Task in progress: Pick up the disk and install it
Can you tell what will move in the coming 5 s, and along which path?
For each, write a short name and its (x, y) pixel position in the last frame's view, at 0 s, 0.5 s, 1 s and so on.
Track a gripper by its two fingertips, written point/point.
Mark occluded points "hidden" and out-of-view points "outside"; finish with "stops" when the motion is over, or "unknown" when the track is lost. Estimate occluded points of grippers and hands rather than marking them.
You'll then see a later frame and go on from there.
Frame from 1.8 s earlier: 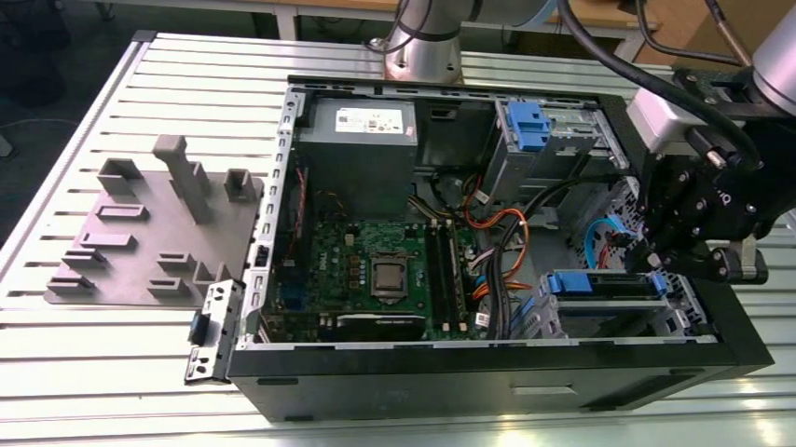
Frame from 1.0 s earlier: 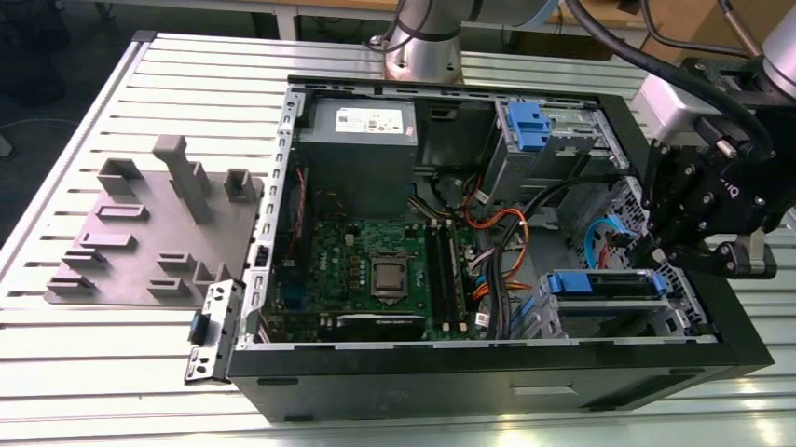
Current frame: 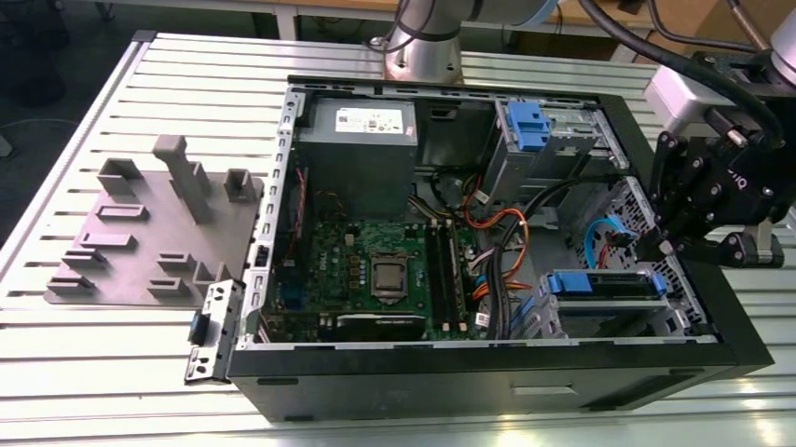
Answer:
gripper: (649, 255)/(649, 255) (658, 250)/(658, 251) (660, 242)/(660, 242) (657, 232)/(657, 233) (651, 231)/(652, 232) (652, 232)/(652, 232) (652, 233)/(652, 233) (651, 231)/(654, 238) (652, 231)/(655, 239) (650, 230)/(657, 243) (650, 232)/(657, 245)

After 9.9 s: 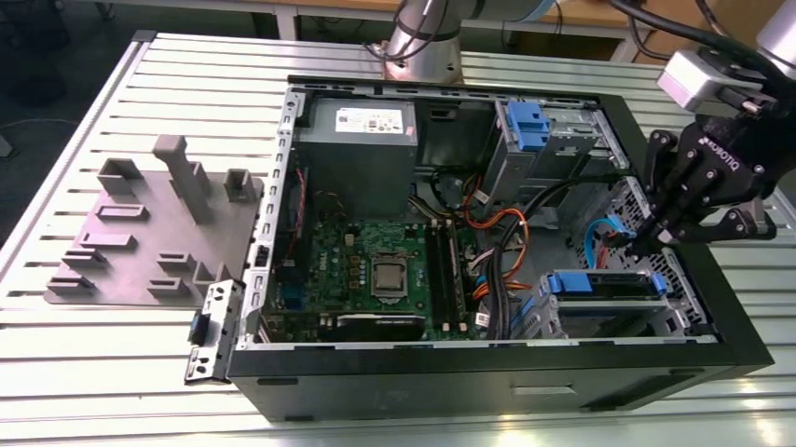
gripper: (643, 244)/(647, 249) (642, 244)/(645, 250) (640, 245)/(643, 251) (640, 253)/(644, 259) (640, 258)/(643, 263) (639, 261)/(643, 266) (637, 265)/(640, 271) (633, 265)/(636, 271) stops

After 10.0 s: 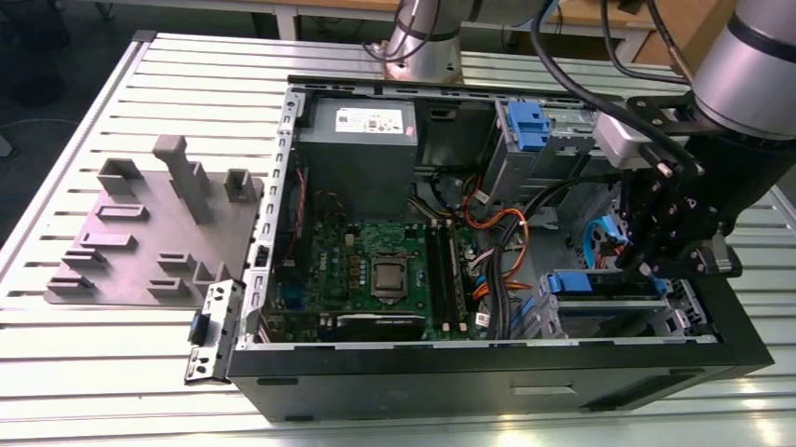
black power connector: (609, 248) (617, 243) (624, 245) (631, 251) stops
gripper: (628, 271)/(631, 277) (632, 263)/(638, 275) (634, 266)/(637, 272) (635, 269)/(635, 269) (635, 268)/(636, 269) (635, 268)/(636, 269) (635, 268)/(635, 269) (627, 268)/(627, 269) (628, 267)/(628, 267) (634, 260)/(634, 261) (635, 256)/(636, 256)

